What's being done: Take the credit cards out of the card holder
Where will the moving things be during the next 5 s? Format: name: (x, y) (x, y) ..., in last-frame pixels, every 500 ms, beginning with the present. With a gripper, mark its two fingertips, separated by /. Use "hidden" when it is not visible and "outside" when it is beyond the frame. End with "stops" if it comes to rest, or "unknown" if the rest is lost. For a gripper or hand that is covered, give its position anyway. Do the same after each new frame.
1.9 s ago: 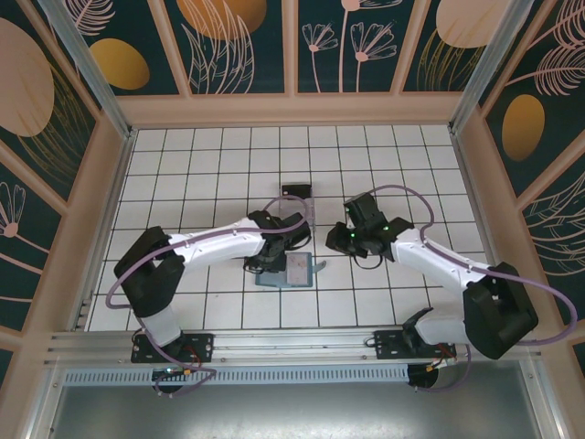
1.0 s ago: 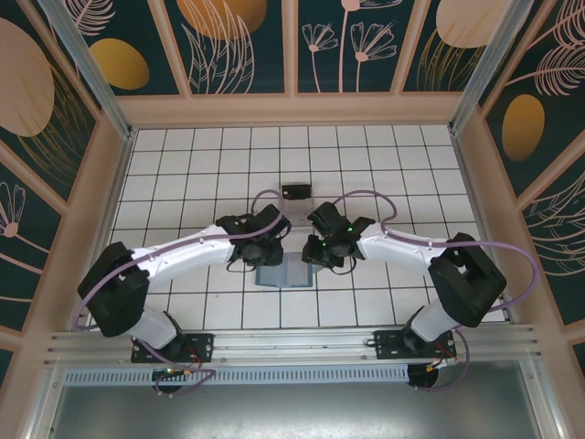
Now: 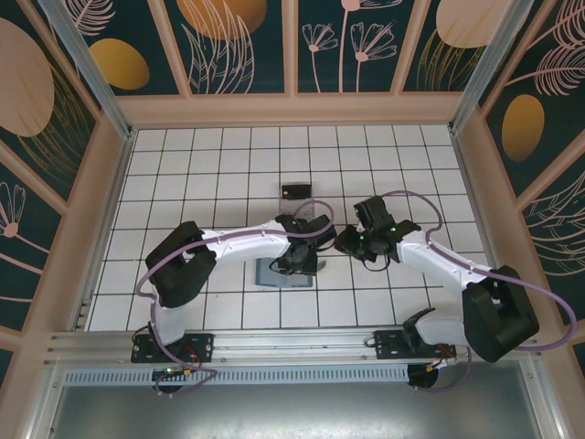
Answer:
robot's left gripper: (292, 269)/(307, 270) (291, 271)/(307, 273) (295, 271)/(305, 272) (292, 269)/(299, 269) (283, 265)/(291, 266) (271, 267)/(280, 268) (254, 272)/(263, 272) (242, 278)/(251, 278) (240, 278)/(249, 277) (237, 272)/(246, 272) (246, 277)/(255, 276)
robot's right gripper: (339, 247)/(345, 250) (340, 248)/(347, 251) (341, 249)/(347, 252) (341, 249)/(346, 252) (331, 246)/(337, 249) (319, 252)/(325, 254) (305, 257)/(311, 258) (285, 259)/(288, 259) (275, 264)/(277, 264) (268, 265)/(270, 266) (261, 266)/(263, 266)

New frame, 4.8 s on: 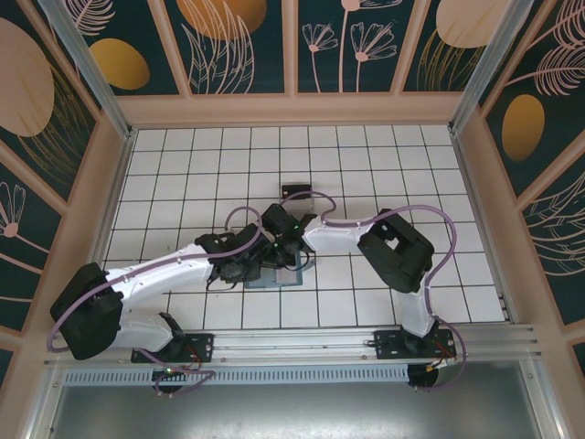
robot's left gripper: (243, 272)/(252, 271) (249, 273)/(257, 272) (258, 263)/(265, 262) (256, 260)/(263, 258) (261, 261)/(266, 260) (262, 277)/(266, 275) (275, 264)/(279, 263) (274, 270)/(278, 269) (272, 274)/(277, 272) stops
robot's right gripper: (262, 266)/(264, 266) (263, 262)/(265, 262) (275, 258)/(277, 259) (270, 265)/(272, 265) (270, 265)/(272, 265) (269, 259)/(271, 259) (289, 252)/(290, 253) (292, 256)/(294, 256) (292, 262)/(295, 263) stops

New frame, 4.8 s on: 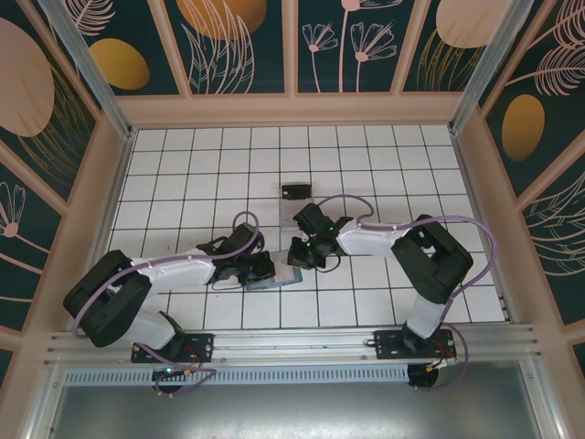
pale pink credit card: (283, 266) (283, 266) (283, 266) (283, 266) (283, 266) (282, 266) (275, 266) (267, 263) (260, 258) (259, 247) (261, 240)
robot's left gripper: (272, 273)/(273, 273) (268, 274)/(273, 272) (272, 274)/(277, 272) (272, 275)/(277, 272) (272, 274)/(276, 272) (273, 273)/(275, 272) (268, 272)/(269, 272) (261, 272)/(262, 272) (257, 265)/(257, 265) (258, 254)/(258, 253) (262, 229)/(262, 229)

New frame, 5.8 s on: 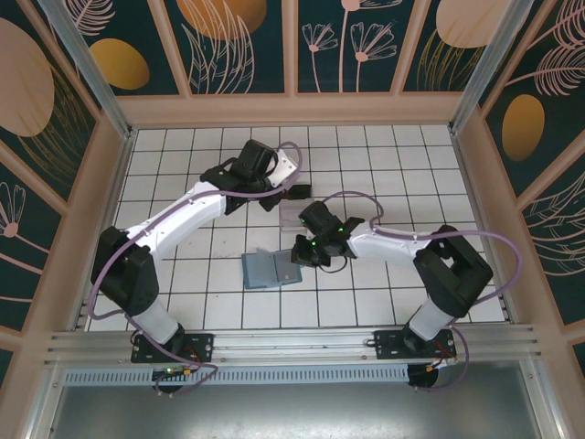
robot's left gripper: (279, 189)/(280, 189) (288, 205)/(289, 205) (287, 212)/(287, 212) (289, 211)/(289, 217) (293, 193)/(295, 203) (287, 184)/(293, 188) (289, 215)/(293, 216) (291, 246)/(297, 246) (283, 265)/(297, 266) (281, 269)/(296, 270) (283, 269)/(292, 270)
robot's right gripper: (294, 261)/(296, 261) (314, 258)/(316, 259) (318, 256)/(320, 257) (319, 257)/(321, 257) (319, 256)/(321, 257) (311, 252)/(318, 255) (306, 261)/(308, 261) (308, 267)/(310, 267) stops

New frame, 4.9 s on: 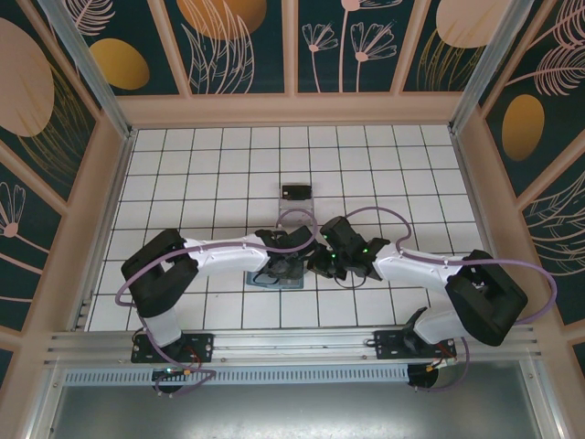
blue card holder: (276, 271) (277, 271) (283, 272) (287, 273) stops
robot's left gripper: (282, 269)/(293, 270) (287, 269)/(288, 269) (289, 267)/(290, 267) (294, 266)/(295, 266) (289, 264)/(295, 264) (267, 246)/(280, 244) (247, 238)/(268, 233) (249, 241)/(270, 237) (255, 247)/(275, 243) (266, 248)/(282, 245) (280, 254)/(290, 252)
robot's right gripper: (310, 267)/(311, 267) (313, 263)/(315, 264) (315, 254)/(323, 258) (306, 252)/(313, 256) (298, 255)/(304, 258) (286, 255)/(293, 258) (272, 261)/(279, 264) (268, 267)/(274, 269) (267, 261)/(274, 264) (280, 264)/(286, 266) (299, 261)/(303, 263)

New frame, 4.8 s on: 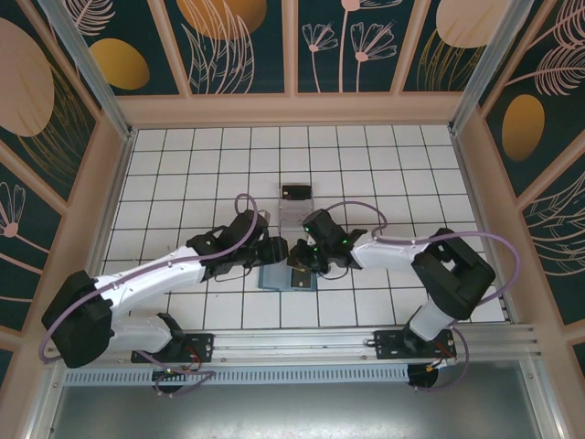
robot's left gripper: (273, 252)/(286, 249) (292, 260)/(301, 258) (292, 268)/(298, 267) (285, 273)/(291, 273) (284, 273)/(289, 272) (278, 271)/(283, 271) (288, 261)/(293, 260) (280, 272)/(286, 270) (283, 273)/(289, 271) (287, 267)/(293, 265) (291, 271)/(297, 268)
robot's right gripper: (289, 263)/(294, 265) (310, 265)/(315, 267) (311, 269)/(316, 271) (310, 271)/(314, 272) (311, 271)/(313, 272) (310, 271)/(313, 272) (311, 271)/(313, 272) (311, 271)/(313, 272) (311, 271)/(313, 272) (309, 267)/(313, 268) (305, 270)/(310, 271)

